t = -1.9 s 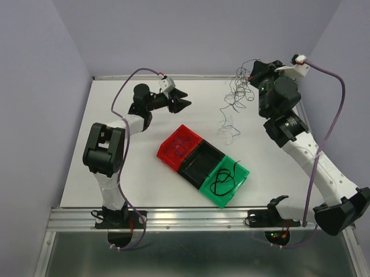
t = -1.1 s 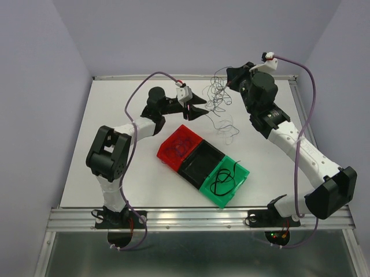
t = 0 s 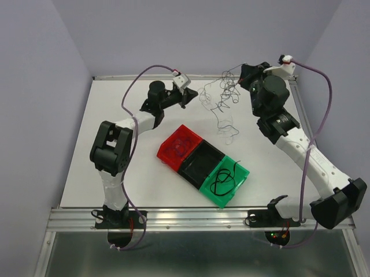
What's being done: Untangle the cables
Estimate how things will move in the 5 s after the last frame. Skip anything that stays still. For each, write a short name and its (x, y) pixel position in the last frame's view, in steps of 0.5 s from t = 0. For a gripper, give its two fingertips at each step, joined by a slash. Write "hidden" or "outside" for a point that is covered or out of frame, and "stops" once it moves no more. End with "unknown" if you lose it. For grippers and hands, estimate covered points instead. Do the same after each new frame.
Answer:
white cable: (206, 97) (154, 76) (177, 95) (192, 117) (196, 143) (198, 164) (198, 172) stops
white cable: (228, 87) (264, 86) (257, 85) (253, 84) (252, 84) (249, 84) (243, 84) (239, 84) (239, 84) (239, 84) (275, 82)
thin blue cable: (224, 107) (247, 107) (243, 108) (240, 108) (240, 107) (238, 106) (235, 106) (233, 106) (233, 106) (232, 106) (231, 103)
thin black cable: (230, 85) (265, 83) (259, 84) (255, 84) (254, 83) (251, 83) (245, 82) (241, 82) (242, 81) (242, 81) (274, 82)
robot's left gripper: (197, 93)/(197, 93) (155, 74)/(155, 74) (164, 85)/(164, 85) (182, 113)/(182, 113) (191, 147)/(191, 147) (193, 152)/(196, 161) (192, 112)/(198, 122) (218, 106)/(221, 117) (228, 101)/(232, 108) (223, 103)/(223, 103) (190, 97)/(190, 97)
robot's right gripper: (246, 64)/(246, 64) (283, 65)/(283, 65) (274, 65)/(274, 65) (273, 65)/(273, 65) (272, 64)/(272, 64) (271, 63)/(271, 63) (257, 62)/(257, 62) (255, 61)/(255, 61) (254, 61)/(254, 61) (257, 61)/(257, 61) (315, 67)/(315, 67)

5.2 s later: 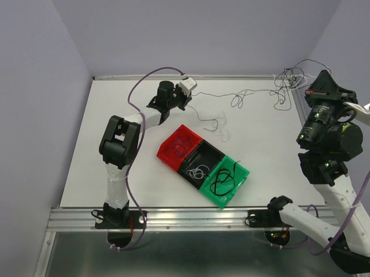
white cable: (221, 127) (214, 122) (201, 113) (195, 111) (194, 110) (194, 110) (195, 108) (198, 103) (201, 116) (203, 147) (201, 157)
white cable: (293, 81) (291, 85) (294, 88) (231, 105) (242, 137) stops
thin blue cable: (230, 101) (208, 99) (176, 95) (180, 91) (173, 92) (172, 91) (164, 88) (159, 89) (156, 104) (158, 114) (163, 119)
thin black cable: (290, 83) (289, 90) (293, 92) (232, 106) (244, 140) stops
robot's left gripper: (191, 98)/(191, 98) (170, 89)/(170, 89) (166, 88)/(166, 88) (168, 77)/(168, 77) (169, 83)/(169, 83) (165, 80)/(165, 80) (160, 78)/(160, 78) (147, 68)/(147, 68) (141, 80)/(141, 80) (148, 95)/(148, 95) (155, 104)/(155, 104)
robot's right gripper: (324, 68)/(324, 68) (346, 82)/(346, 82) (314, 69)/(314, 69) (249, 84)/(249, 84) (209, 98)/(225, 95) (191, 116)/(203, 108) (194, 117)/(194, 117) (195, 87)/(195, 87) (198, 115)/(198, 115) (203, 142)/(203, 142) (198, 156)/(199, 156)

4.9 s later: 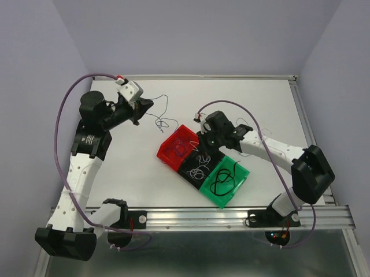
thin blue cable: (162, 118) (168, 124) (177, 132) (180, 139) (180, 144) stops
robot's left gripper: (153, 102)/(153, 102) (160, 110)/(160, 110) (167, 116)/(167, 116) (175, 124)/(175, 124) (177, 144)/(177, 144) (177, 146)/(177, 146) (174, 139)/(177, 143) (167, 133)/(172, 139) (176, 126)/(180, 131) (180, 128)/(180, 128) (177, 136)/(177, 136)
robot's right gripper: (199, 154)/(199, 154) (202, 164)/(204, 162) (201, 151)/(209, 145) (200, 144)/(208, 139) (201, 127)/(209, 124) (202, 125)/(207, 123) (209, 124)/(215, 123) stops

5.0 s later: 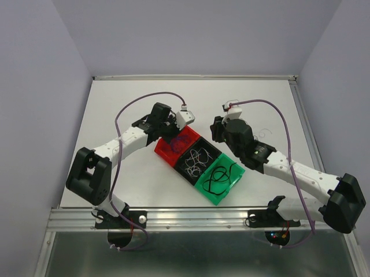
white cable: (242, 137) (242, 137) (242, 137) (242, 137) (241, 136) (239, 121) (237, 106) (231, 106) (228, 108) (228, 106) (227, 103)
thin black cable: (246, 138) (246, 138) (246, 138) (246, 138) (244, 139) (241, 122) (240, 98) (235, 96) (231, 97) (230, 95) (231, 94)
robot's left gripper: (177, 136)/(177, 136) (176, 144)/(176, 144) (173, 125)/(178, 132) (176, 119)/(181, 128) (193, 117)/(198, 126) (196, 117)/(201, 126) (208, 100)/(214, 109) (214, 102)/(218, 114) (207, 111)/(210, 124) (206, 102)/(211, 114) (216, 105)/(218, 112)
robot's right gripper: (212, 125)/(217, 124) (215, 123)/(220, 122) (226, 127)/(236, 128) (234, 129)/(244, 130) (238, 127)/(244, 127) (244, 108)/(244, 108) (254, 64)/(254, 64) (247, 66)/(247, 66) (242, 61)/(242, 61) (239, 64)/(239, 64) (238, 64)/(238, 64)

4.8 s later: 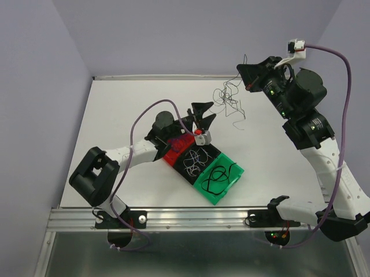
white cable: (227, 105) (226, 101) (206, 96) (191, 99) (188, 103) (186, 103) (191, 84) (190, 70) (181, 75) (180, 107) (179, 124)
thin black cable: (230, 94) (233, 93) (262, 91) (277, 106) (245, 125) (239, 133) stops
robot's left gripper: (213, 103)/(216, 114) (217, 106)/(217, 106) (192, 97)/(192, 97) (185, 98)/(185, 98) (177, 97)/(177, 97) (171, 111)/(171, 111) (180, 60)/(180, 60) (188, 52)/(188, 52) (174, 40)/(174, 40) (168, 81)/(168, 81) (174, 107)/(174, 107)
robot's right gripper: (238, 64)/(238, 64) (245, 63)/(245, 63) (329, 70)/(329, 70) (316, 62)/(316, 62) (266, 99)/(266, 99) (247, 117)/(247, 117) (248, 114)/(248, 114) stops

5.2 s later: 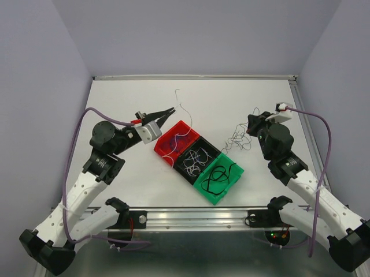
red bin: (176, 143) (176, 143) (176, 143) (176, 143) (176, 143) (176, 143) (176, 142) (175, 139) stops
black bin: (197, 160) (197, 160) (197, 160) (197, 160) (197, 160) (197, 160) (196, 159) (194, 156) (192, 154) stops
green bin: (219, 178) (219, 178) (219, 178) (219, 178) (219, 178) (219, 178) (218, 178) (215, 175) (212, 173) stops
white cable: (179, 130) (183, 134) (192, 141) (196, 139) (199, 136) (198, 149) (198, 158) (200, 156) (199, 153) stops
thin blue cable: (179, 143) (179, 143) (179, 143) (179, 143) (179, 143) (179, 143) (179, 143) hidden (176, 136) (176, 136) hidden
robot's left gripper: (175, 109)/(175, 109) (175, 117)/(175, 117) (185, 119)/(185, 119) (193, 113)/(193, 113) (193, 112)/(193, 112) (189, 141)/(189, 141) (190, 161)/(190, 161) (196, 157)/(196, 157) (191, 146)/(195, 155) (194, 147)/(197, 157) (200, 148)/(203, 159)

